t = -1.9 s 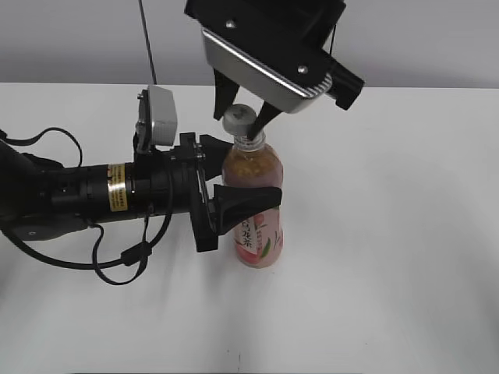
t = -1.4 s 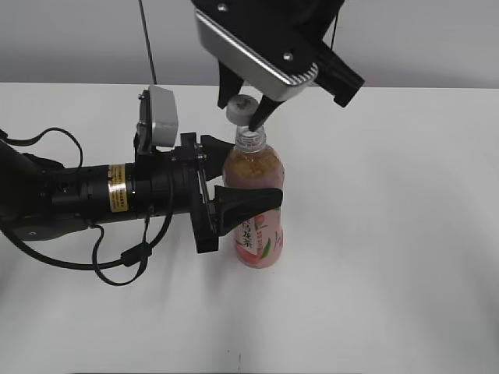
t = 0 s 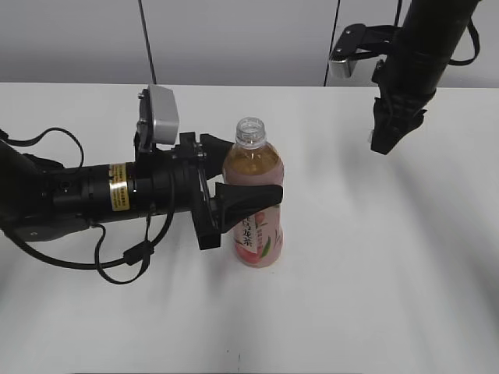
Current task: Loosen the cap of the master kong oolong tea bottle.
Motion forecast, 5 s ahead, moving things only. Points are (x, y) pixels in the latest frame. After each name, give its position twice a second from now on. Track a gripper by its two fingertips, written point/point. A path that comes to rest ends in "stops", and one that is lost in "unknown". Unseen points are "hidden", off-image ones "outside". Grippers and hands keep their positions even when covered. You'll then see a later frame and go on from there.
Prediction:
pink oolong tea bottle: (254, 196) (254, 194) (253, 194) (253, 194) (253, 193) (250, 189) (248, 186) (246, 181) (244, 178) stops
white bottle cap: (378, 139) hidden hidden (391, 203) stops
robot's left gripper: (266, 162)/(277, 190) (265, 159)/(277, 186) (265, 159)/(277, 186) (265, 159)/(276, 186) (264, 158)/(276, 185) (261, 153)/(275, 178) (260, 151)/(274, 176) (256, 146)/(271, 171) (254, 143)/(270, 168) (254, 143)/(270, 168) (252, 139)/(272, 171)
robot's right gripper: (381, 150)/(382, 137) (405, 186)/(410, 173) (397, 209)/(404, 196) (394, 222)/(415, 202) (402, 176)/(436, 163) (472, 133)/outside outside outside outside stops

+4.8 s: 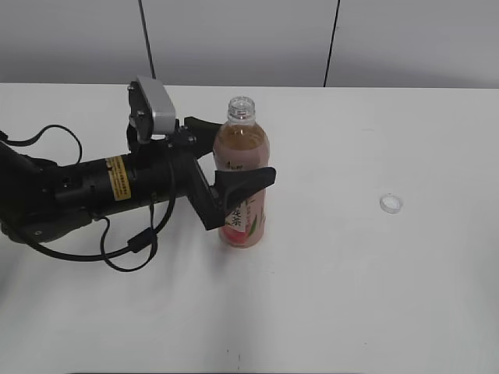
robot's left gripper: (252, 139)/(271, 169) (252, 139)/(272, 172) (240, 141)/(258, 170) (239, 131)/(256, 162) (233, 135)/(249, 161) (224, 129)/(239, 158) (213, 129)/(229, 158) (205, 110)/(221, 140) (202, 109)/(218, 138) (188, 85)/(207, 118) (177, 90)/(196, 122)

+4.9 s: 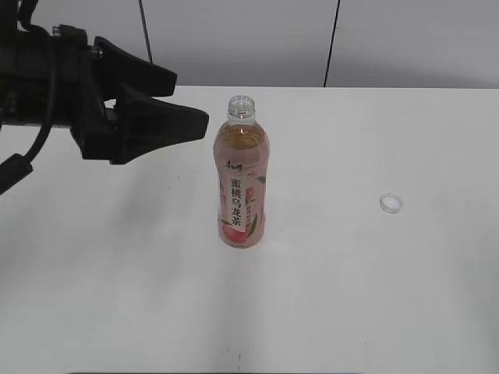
robot's left gripper: (180, 87)/(200, 118) (163, 106)/(182, 136) (122, 91)/(143, 111) (77, 77)/(102, 89) (74, 75)/(101, 88) outside (45, 3)/(81, 10) (48, 15)/(84, 29) outside outside/(7, 20) outside

